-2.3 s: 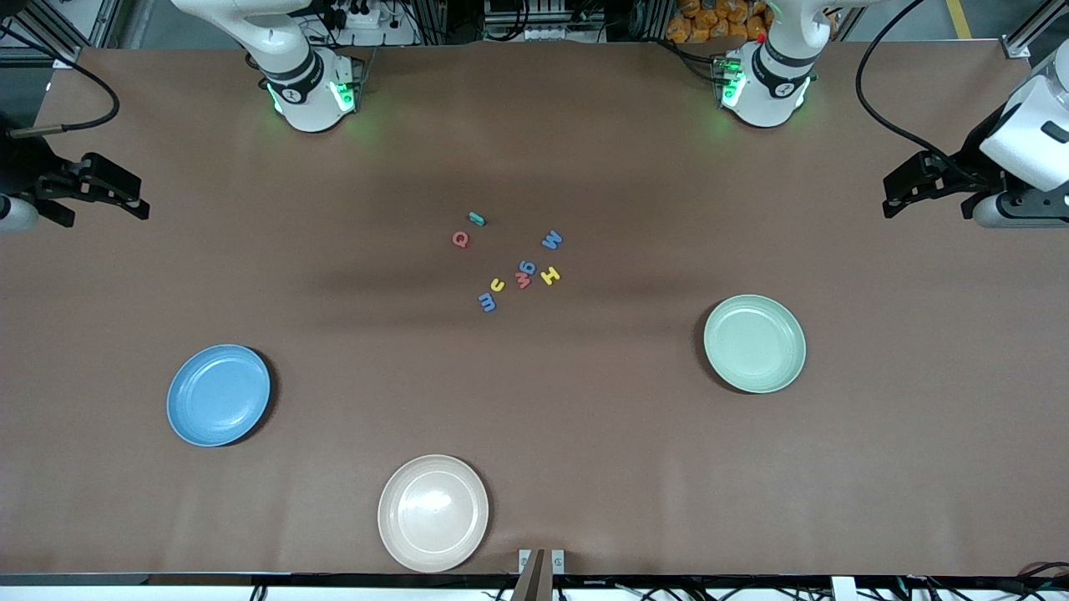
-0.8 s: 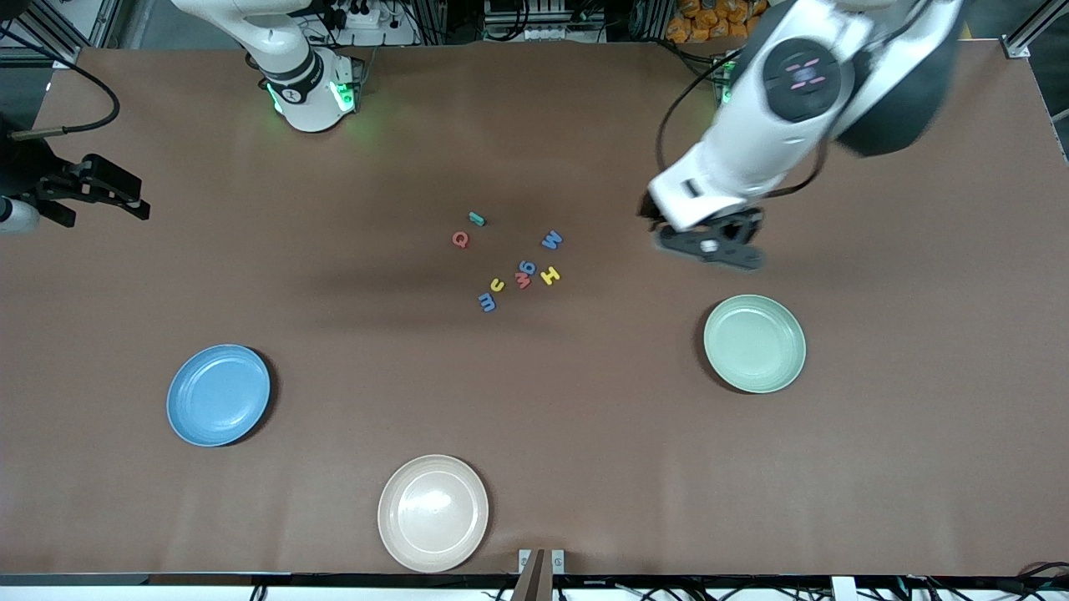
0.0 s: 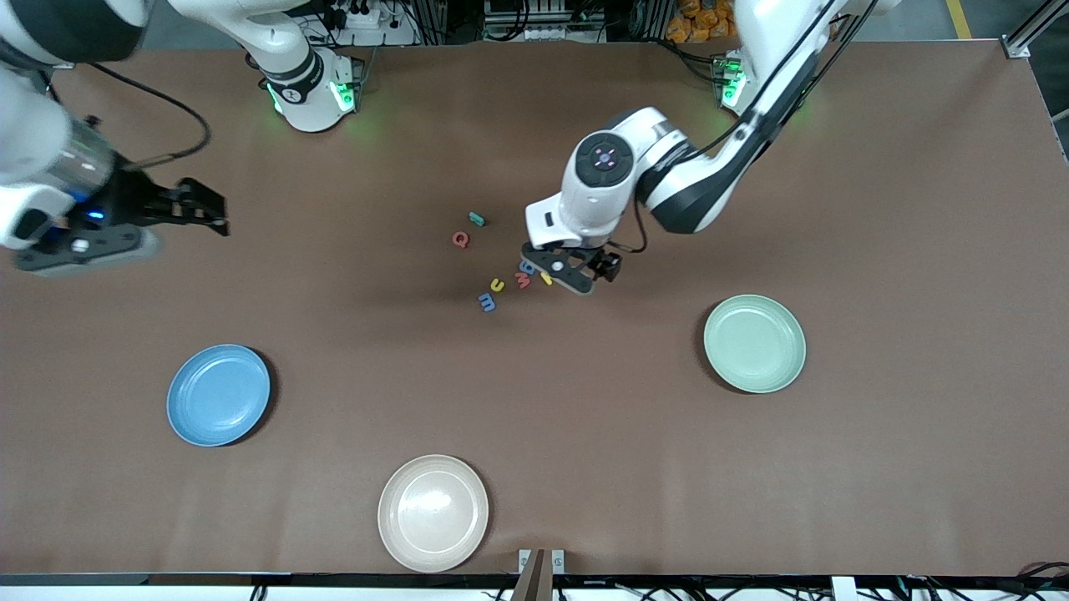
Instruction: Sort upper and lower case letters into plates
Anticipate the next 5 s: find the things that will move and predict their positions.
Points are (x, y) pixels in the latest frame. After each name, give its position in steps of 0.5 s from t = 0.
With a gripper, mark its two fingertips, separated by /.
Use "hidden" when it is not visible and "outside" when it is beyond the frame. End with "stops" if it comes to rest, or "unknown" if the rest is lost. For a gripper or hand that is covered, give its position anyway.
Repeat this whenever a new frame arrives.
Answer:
robot's left gripper: (554, 250)/(594, 275) (548, 261)/(576, 283) (540, 259)/(565, 280) (541, 263)/(564, 283) (540, 262)/(560, 280) (543, 266)/(559, 280) (561, 286)/(573, 295) (652, 335)/(669, 340) (745, 322)/(764, 324) (772, 326)/(790, 326) (761, 336)/(789, 335)
robot's right gripper: (160, 245)/(224, 231) (277, 282)/(334, 267) (342, 305)/(393, 294) (361, 344)/(408, 336) (402, 345)/(446, 334) (411, 344)/(454, 334) (430, 338)/(472, 329) (461, 326)/(502, 313) (467, 316)/(506, 303) stops

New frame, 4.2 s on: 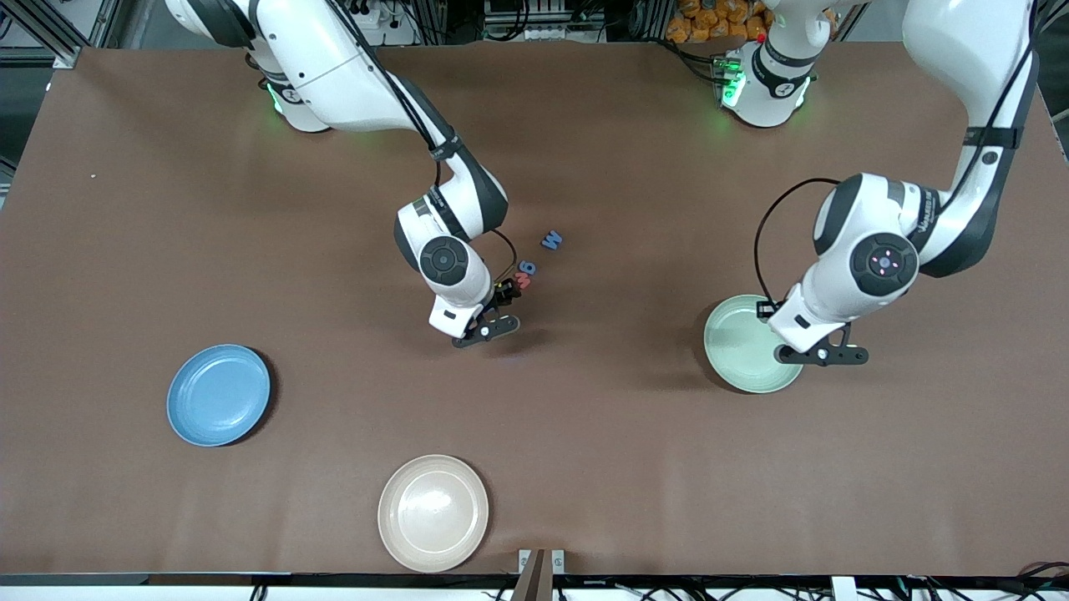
robot's left gripper: (772, 322)/(791, 322) (767, 334)/(784, 334) (753, 336)/(797, 336) (735, 334)/(784, 336) (710, 320)/(760, 322) (685, 307)/(736, 310) (622, 275)/(671, 284) (524, 241)/(573, 251) (460, 248)/(506, 248) (440, 246)/(482, 242) (436, 243)/(475, 240)
robot's right gripper: (467, 314)/(506, 301) (467, 312)/(506, 299) (463, 312)/(503, 299) (462, 311)/(502, 298) (470, 309)/(494, 301) (470, 312)/(482, 308) (382, 348)/(395, 345) (257, 366)/(271, 363) (203, 376)/(218, 372) (196, 388)/(241, 375) (216, 387)/(261, 373)

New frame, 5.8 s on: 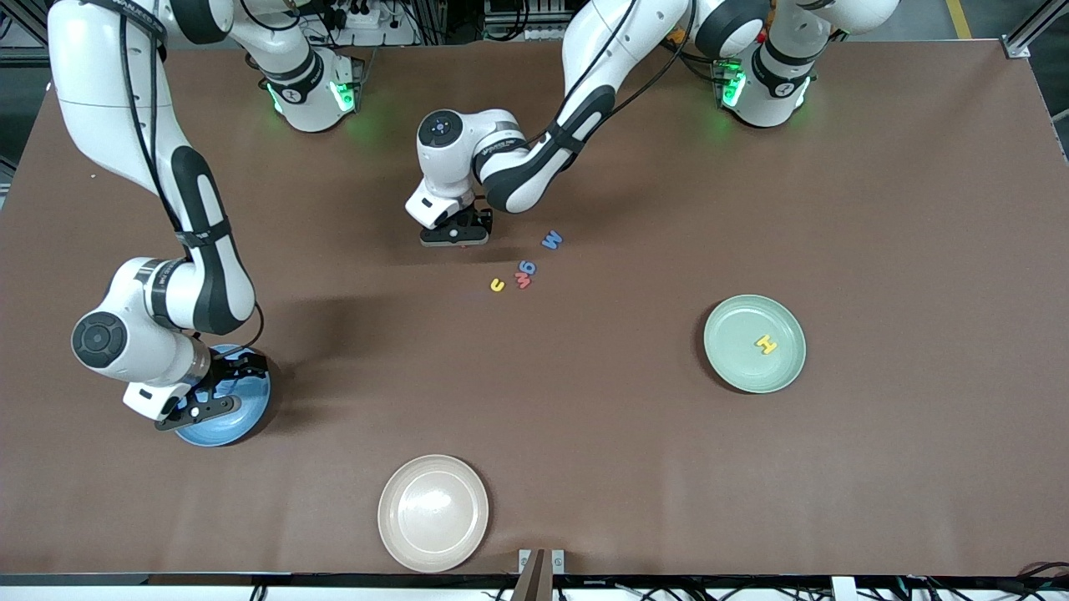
red letter Q: hidden hidden (459, 239) (461, 255) hidden hidden hidden hidden (731, 348) (725, 357) (725, 357)
robot's left gripper: (443, 240)/(474, 238) (444, 239)/(471, 238) (447, 237)/(463, 236) (447, 251)/(464, 250) (516, 303)/(535, 297) (661, 337)/(680, 333) (731, 332)/(750, 330) (742, 336)/(760, 334) (737, 335)/(779, 336) (741, 320)/(793, 323) (759, 306)/(815, 309)
robot's right gripper: (215, 388)/(260, 374) (215, 388)/(260, 374) (215, 388)/(260, 374) (225, 389)/(270, 375) (299, 380)/(344, 367) (426, 330)/(470, 322) (498, 265)/(541, 269) stops

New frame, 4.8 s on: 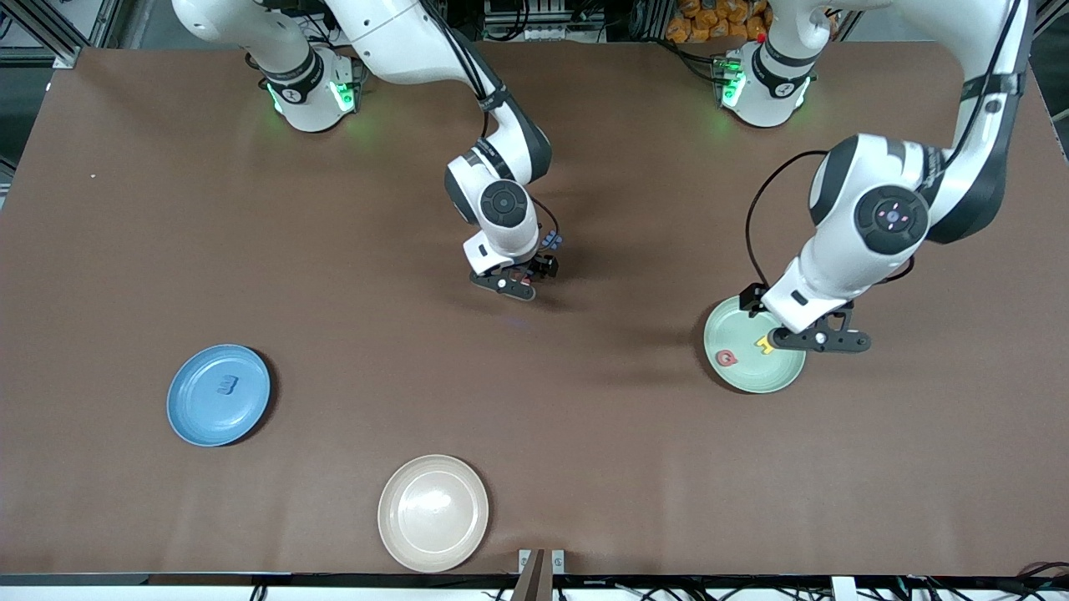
robot's left gripper: (752, 314)/(807, 317) (769, 295)/(827, 297) (764, 284)/(823, 287) (700, 261)/(756, 266) (610, 236)/(664, 231) (526, 240)/(571, 220) (478, 241)/(515, 218) (466, 237)/(496, 210) (464, 237)/(491, 211) (465, 228)/(481, 213) (466, 221)/(469, 219)
robot's right gripper: (503, 261)/(541, 273) (517, 263)/(535, 269) (523, 264)/(538, 268) (474, 291)/(491, 293) (373, 330)/(390, 331) (266, 350)/(284, 350) (230, 378)/(248, 377) (206, 387)/(246, 383) (204, 388)/(251, 383) (206, 389)/(253, 384) (219, 391)/(266, 385)

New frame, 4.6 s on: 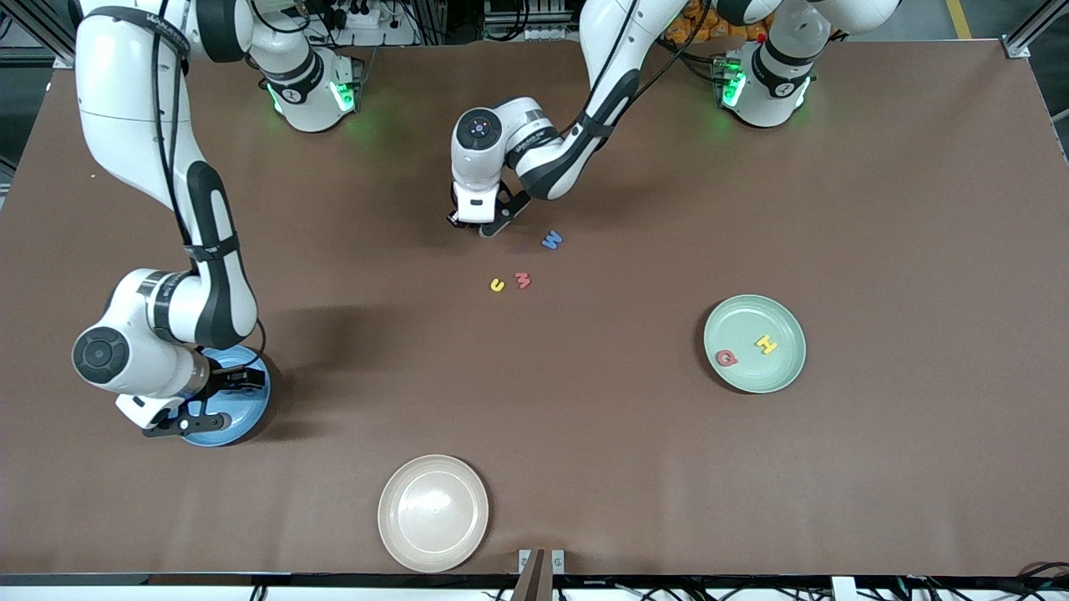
robot's left gripper: (466, 223)/(477, 214) (465, 228)/(468, 225) (497, 265)/(501, 262) (599, 296)/(604, 294) (707, 317)/(713, 316) (775, 327)/(781, 326) (756, 328)/(797, 327) (737, 322)/(789, 323) (702, 307)/(755, 306) (692, 297)/(746, 295) (692, 297)/(746, 294)
robot's right gripper: (210, 390)/(256, 385) (227, 390)/(273, 385) (294, 380)/(340, 370) (424, 331)/(466, 308) (489, 293)/(526, 268) (499, 285)/(534, 264) (501, 290)/(536, 270) stops

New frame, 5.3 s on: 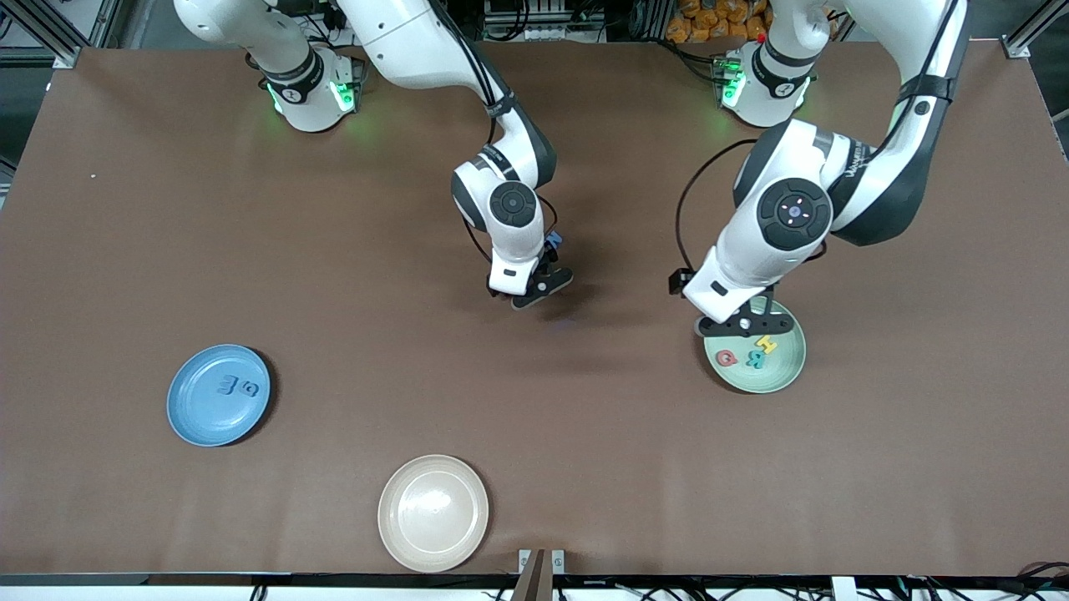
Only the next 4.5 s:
robot's left gripper: (684, 294)/(738, 291) (653, 282)/(706, 279) (631, 276)/(685, 276) (605, 271)/(656, 274) (535, 251)/(579, 264) (518, 231)/(556, 249) (532, 230)/(566, 248) (538, 232)/(567, 248) (540, 235)/(563, 248) (545, 249)/(559, 256)
robot's right gripper: (506, 291)/(541, 271) (509, 287)/(537, 271) (517, 285)/(529, 279) (462, 326)/(474, 322) (359, 368)/(373, 365) (242, 387)/(256, 383) (203, 390)/(217, 386) (189, 396)/(226, 383) (219, 400)/(265, 385) (267, 393)/(311, 376)

